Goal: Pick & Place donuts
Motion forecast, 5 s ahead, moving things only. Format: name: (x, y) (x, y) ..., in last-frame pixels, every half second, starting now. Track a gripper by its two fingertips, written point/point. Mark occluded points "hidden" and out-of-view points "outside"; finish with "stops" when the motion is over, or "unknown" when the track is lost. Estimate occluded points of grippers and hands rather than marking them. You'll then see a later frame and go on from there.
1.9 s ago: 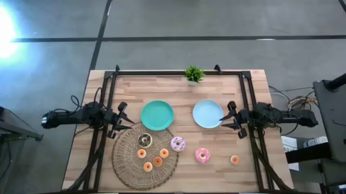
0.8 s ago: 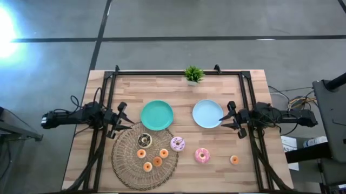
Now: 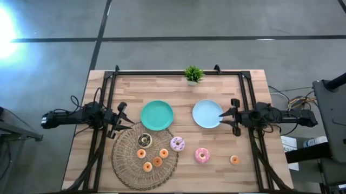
small orange donut with white icing: (234, 160) (234, 160) (234, 160) (234, 160) (234, 160) (234, 160) (234, 160) (234, 160) (232, 158) (227, 149) (217, 121)
robot's right gripper: (219, 121)/(219, 117) (222, 121)/(221, 117) (230, 95)/(228, 94) (227, 102)/(224, 101) (216, 133)/(217, 132) (233, 142)/(234, 138) (238, 156)/(236, 149) (236, 159)/(234, 152) (234, 157)/(234, 152) (228, 148)/(228, 148) (219, 122)/(219, 121)

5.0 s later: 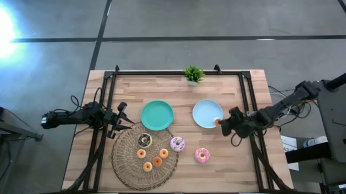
small orange donut with white icing: (217, 121) (213, 116) (211, 110) (210, 108) (208, 104) (208, 103) (208, 103) (209, 101) stops
robot's left gripper: (134, 125)/(133, 128) (129, 120)/(127, 124) (102, 108)/(99, 112) (126, 97)/(124, 98) (150, 99)/(149, 100) (169, 91)/(169, 92) (185, 90)/(186, 91) (195, 98)/(197, 100) (206, 99)/(208, 102) (204, 95)/(205, 98) (204, 96)/(207, 101)
robot's right gripper: (219, 122)/(219, 121) (214, 116)/(214, 116) (213, 110)/(213, 110) (213, 108)/(213, 108) (210, 104)/(210, 104) (210, 103)/(210, 103) (210, 103)/(210, 103) (211, 101)/(211, 101) stops

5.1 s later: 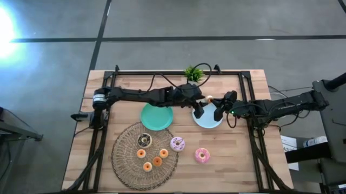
small orange donut with white icing: (209, 99) (207, 99) (206, 99) hidden hidden hidden hidden hidden (202, 117) stops
robot's left gripper: (204, 97)/(207, 102) (206, 97)/(208, 100) (207, 99)/(207, 99) (197, 102)/(197, 102) (201, 109)/(201, 109) (200, 114)/(200, 116) (201, 116)/(202, 119) (192, 118)/(192, 121) (168, 125)/(169, 127) (158, 145)/(159, 148) (167, 151)/(167, 154)
robot's right gripper: (211, 100)/(211, 100) (211, 100)/(211, 100) (209, 102)/(211, 100) (218, 98)/(223, 95) (221, 95)/(225, 92) (226, 91)/(229, 88) (227, 91)/(231, 88) (226, 94)/(229, 91) (215, 112)/(219, 107) (206, 119)/(210, 113) (205, 119)/(208, 113)

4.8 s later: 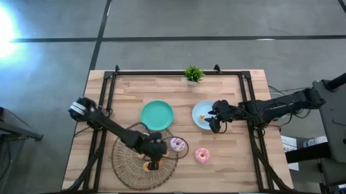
small orange donut with yellow icing: (164, 154) hidden hidden hidden hidden hidden (186, 121) (193, 117) (194, 116) (196, 115) (202, 115)
purple donut: (177, 144) (177, 143) (176, 143) (174, 139) stops
robot's left gripper: (165, 153)/(164, 157) (166, 154)/(167, 157) (166, 156)/(166, 160) (163, 148)/(163, 151) (164, 148)/(164, 148) (166, 138)/(166, 138) (187, 119)/(187, 119) (193, 115)/(193, 115) (193, 116)/(193, 116) (195, 111)/(195, 113) (188, 105)/(189, 108)
robot's right gripper: (205, 119)/(208, 114) (205, 120)/(208, 114) (205, 120)/(208, 114) (206, 120)/(209, 114) (206, 120)/(209, 114) (204, 119)/(206, 112) (200, 118)/(199, 109) (196, 118)/(195, 109) (194, 119)/(194, 111) (195, 115)/(194, 114) (206, 118)/(206, 117)

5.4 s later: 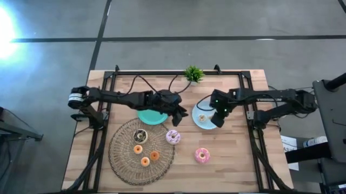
robot's left gripper: (187, 111)/(188, 114) (187, 118)/(188, 121) (186, 118)/(188, 121) (164, 137)/(165, 141) (153, 158)/(154, 163) (155, 156)/(156, 160) (158, 156)/(159, 160) (158, 147)/(159, 149) (157, 143)/(157, 143) (175, 128)/(175, 128) (182, 116)/(182, 116)
robot's right gripper: (214, 120)/(214, 120) (211, 125)/(211, 125) (211, 122)/(213, 119) (212, 115)/(213, 110) (208, 112)/(209, 107) (207, 112)/(208, 107) (207, 112)/(208, 107) (207, 112)/(208, 107) (206, 112)/(208, 107) (197, 117)/(196, 111) (195, 116)/(194, 109)

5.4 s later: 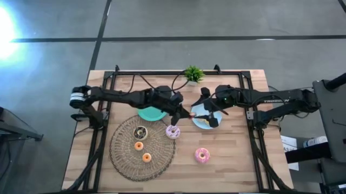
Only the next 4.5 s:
small brown donut with red icing: (191, 116) (192, 115) (194, 113) (202, 112) (209, 111) (213, 112) hidden hidden hidden hidden
robot's left gripper: (191, 115)/(191, 115) (191, 114)/(191, 114) (192, 114)/(192, 114) (192, 111)/(193, 111) (189, 105)/(191, 108) (189, 110)/(191, 114) (187, 113)/(189, 116) (181, 115)/(183, 119) (155, 150)/(156, 155) (148, 160)/(149, 165)
robot's right gripper: (195, 117)/(192, 107) (196, 117)/(194, 108) (194, 116)/(193, 110) (196, 115)/(196, 113) (205, 111)/(205, 111) (217, 115)/(217, 115) (216, 111)/(218, 108) (219, 105)/(221, 101) (213, 105)/(214, 100) (206, 109)/(207, 105)

